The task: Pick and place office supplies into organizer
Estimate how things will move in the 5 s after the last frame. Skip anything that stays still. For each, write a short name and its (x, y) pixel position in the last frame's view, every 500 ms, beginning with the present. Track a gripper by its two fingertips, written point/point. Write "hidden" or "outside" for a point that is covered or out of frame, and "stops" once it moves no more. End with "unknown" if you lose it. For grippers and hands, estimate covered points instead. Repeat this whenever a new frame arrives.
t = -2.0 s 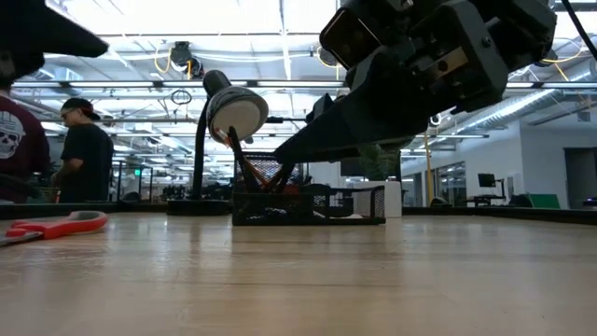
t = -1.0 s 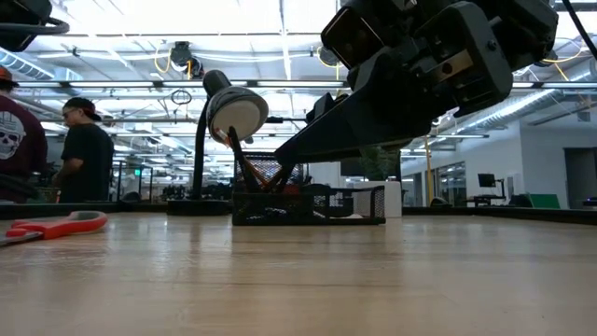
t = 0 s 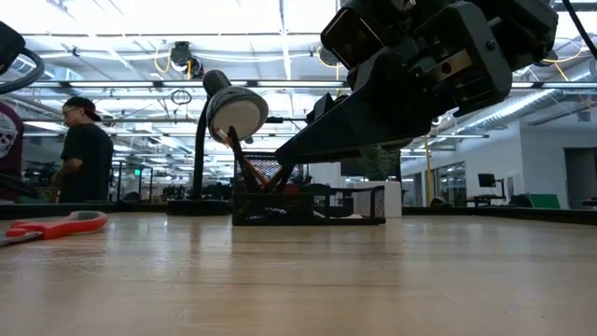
black binder clip: hidden hidden hidden hidden hidden (43, 207) (167, 195) (254, 173) (262, 191) (269, 208) (271, 212)
robot's left gripper: outside outside outside outside outside (13, 157)/(14, 156) (164, 157)/(164, 157) (240, 150)/(241, 150) (262, 139)/(263, 137) (255, 146)/(259, 142) (244, 146)/(260, 127)
robot's right gripper: (288, 152)/(274, 161) (288, 152)/(274, 161) (288, 152)/(274, 161) (288, 152)/(274, 161) (288, 152)/(274, 161) (309, 175)/(293, 186) (343, 165)/(314, 178) (356, 159)/(323, 174) (356, 158)/(323, 174) (351, 147)/(318, 165) (356, 156)/(322, 172)

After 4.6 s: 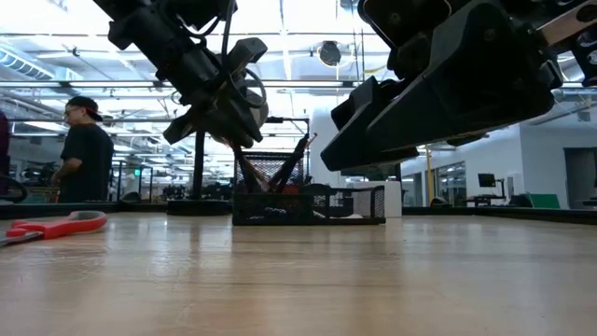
robot's left gripper: (254, 146)/(261, 140) (237, 146)/(253, 125) (169, 148)/(183, 129) (174, 126)/(188, 107) (182, 119)/(196, 99) (210, 76)/(223, 50) (242, 14)/outside (195, 144)/(216, 127) (125, 191)/(152, 180) (94, 193)/(122, 185) (102, 200)/(127, 194)
robot's right gripper: (351, 147)/(318, 165) (359, 163)/(325, 178) (370, 162)/(338, 181) outside/(424, 19) outside outside/(460, 19) (481, 6)/(459, 27) stops

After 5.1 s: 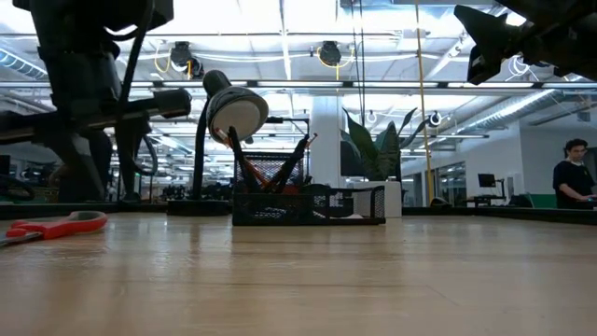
red-handled scissors: (50, 228) (52, 228) (51, 228) (53, 228) (59, 229) (71, 226) (99, 207) (158, 151) (204, 85) (243, 68) (275, 58)
robot's left gripper: (105, 202)/(130, 197) (86, 222)/(113, 217) (95, 235)/(121, 230) (106, 240)/(131, 234) (118, 236)/(120, 236) (124, 236)/(127, 235) (169, 194)/(172, 193) (205, 124)/(207, 122) (239, 41)/(241, 39) (276, 1)/outside (294, 13)/(296, 11)

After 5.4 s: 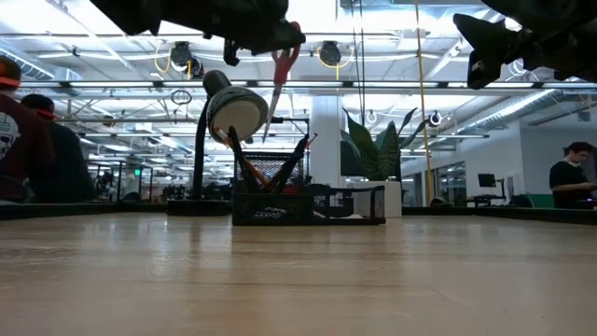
red-handled scissors: (281, 75) (271, 106) (262, 138) (269, 147) (281, 151) (285, 152) stops
robot's left gripper: (301, 38)/(303, 37) (306, 63)/(308, 62) (286, 96)/(288, 94) (275, 115)/(279, 112) (278, 103)/(291, 92) (245, 78)/(261, 47) (201, 77)/(225, 32) (140, 188)/(211, 143) outside/(82, 82) outside outside

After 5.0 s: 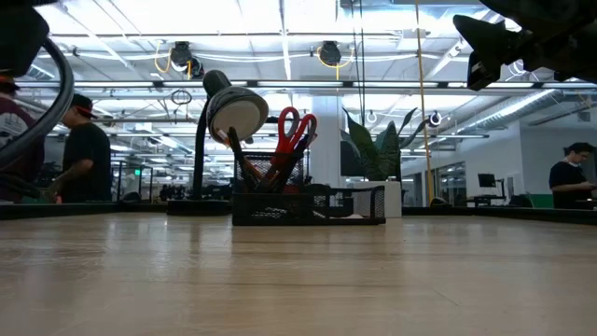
robot's left gripper: outside outside outside outside outside outside outside outside outside (86, 169)/(109, 165) (183, 128)/(200, 124)

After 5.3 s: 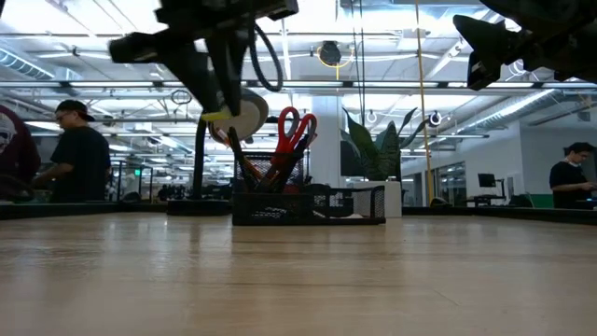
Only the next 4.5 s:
small yellow eraser: (217, 116) (252, 127) (264, 133) (263, 147) (262, 166) (262, 179) (268, 208) stops
black pen: (245, 169) (245, 169) (245, 169) (245, 169) (245, 169) (246, 169) (252, 170) (268, 172) stops
robot's left gripper: (218, 119)/(232, 116) (256, 132)/(267, 128) (265, 137)/(275, 133) (264, 147)/(273, 144) (265, 170)/(274, 169) (266, 173)/(279, 172) (271, 169)/(292, 166) (304, 69)/(322, 62) (314, 47)/(327, 23) (232, 92)/(221, 71)
robot's right gripper: (479, 22)/(458, 41) (479, 22)/(458, 41) (479, 22)/(458, 41) (479, 22)/(458, 41) (479, 24)/(457, 43) (479, 31)/(457, 49) (479, 31)/(457, 49) (478, 33)/(457, 51) (478, 37)/(457, 54) (478, 39)/(457, 56)

